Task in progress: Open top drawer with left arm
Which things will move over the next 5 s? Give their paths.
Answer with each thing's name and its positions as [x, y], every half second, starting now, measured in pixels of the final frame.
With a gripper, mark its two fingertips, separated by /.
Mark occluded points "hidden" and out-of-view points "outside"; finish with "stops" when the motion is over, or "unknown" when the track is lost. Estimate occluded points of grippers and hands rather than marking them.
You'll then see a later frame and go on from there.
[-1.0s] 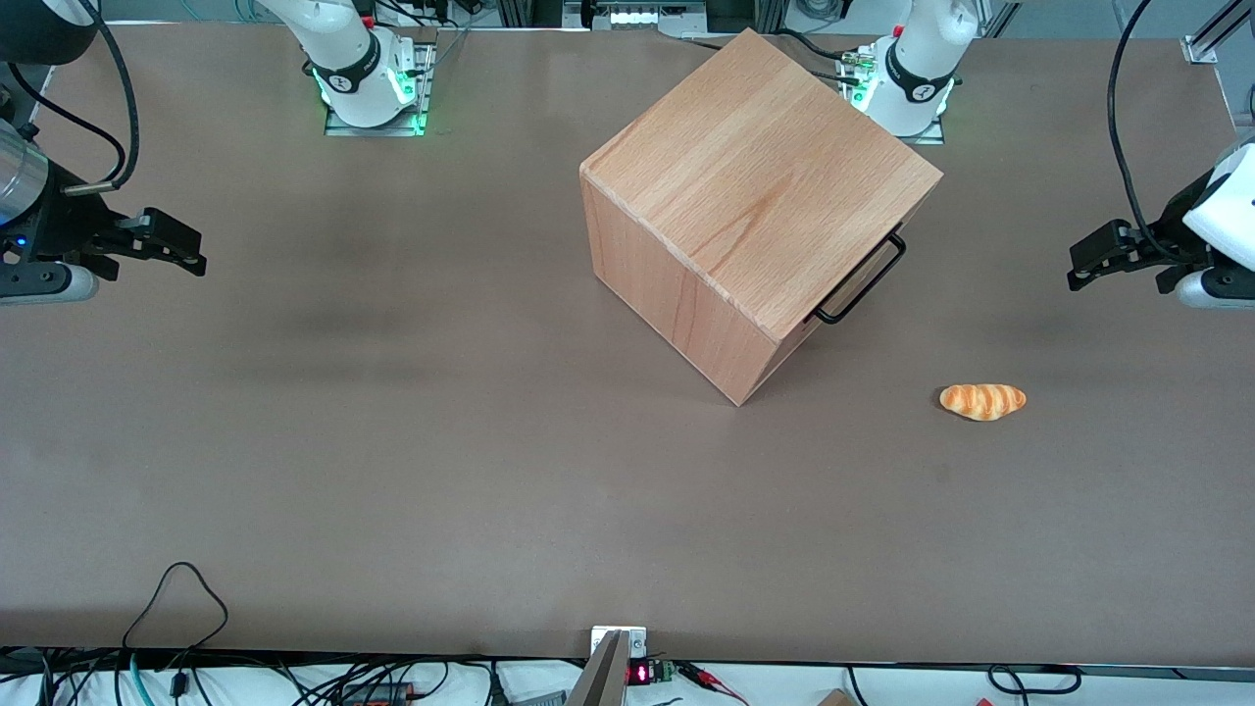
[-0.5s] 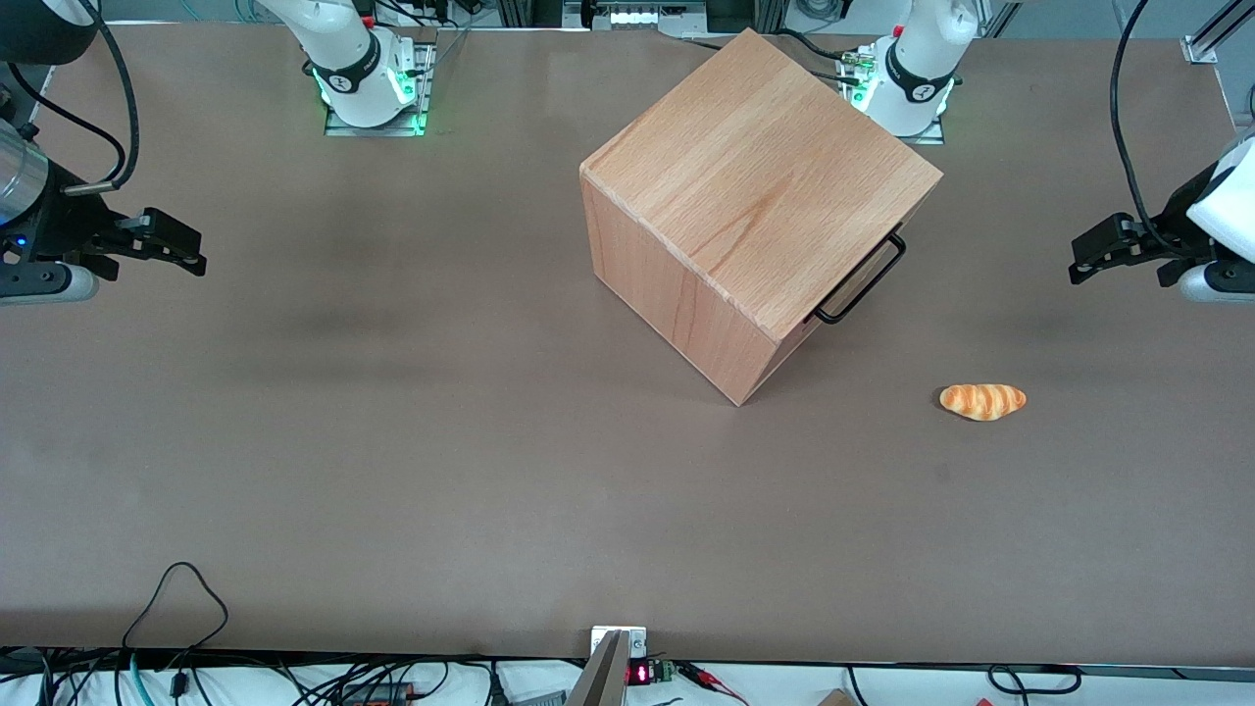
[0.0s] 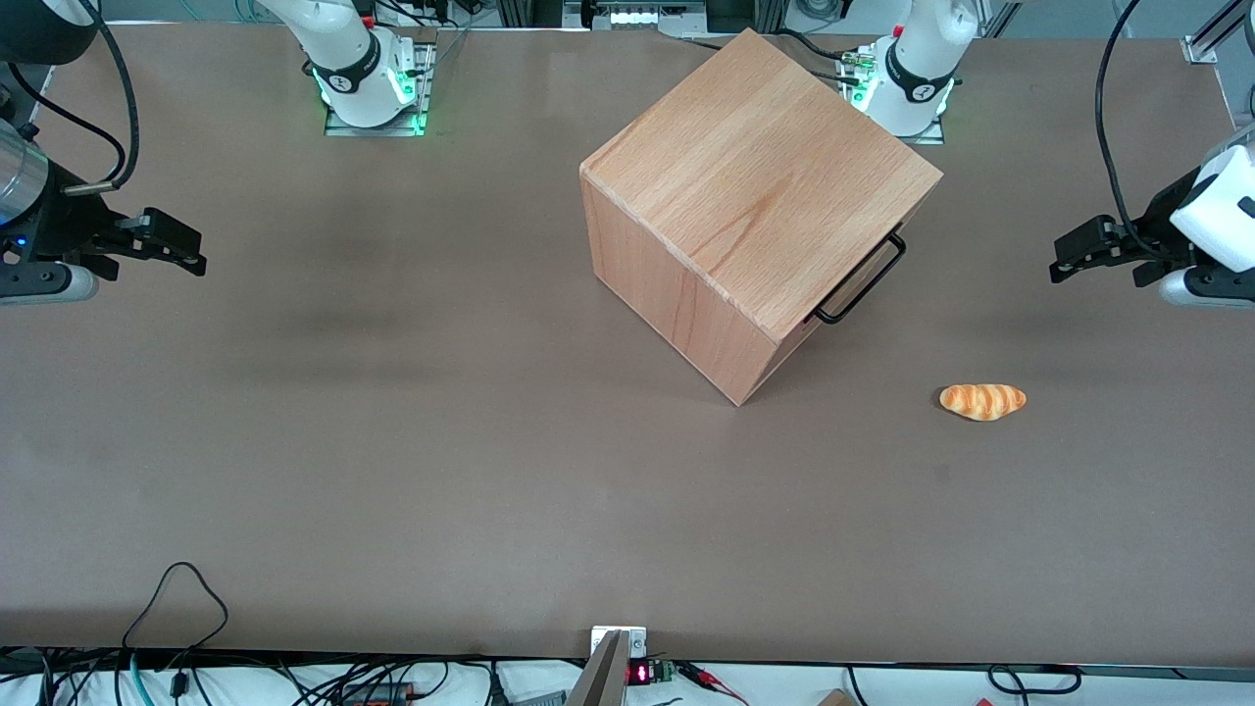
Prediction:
wooden top drawer with black handle: [769, 216] [769, 216] [769, 216] [769, 216] [769, 216] [769, 216] [769, 216] [769, 216] [782, 228] [828, 268] [871, 304]
gripper: [1057, 274]/[1135, 278] [1014, 274]/[1088, 281] [916, 285]/[981, 299] [865, 287]/[924, 308] [863, 290]/[919, 317] [863, 291]/[916, 324] [864, 288]/[915, 326] [860, 283]/[906, 322] [860, 284]/[906, 324] [934, 345]/[987, 380] [1003, 394]/[1066, 425]

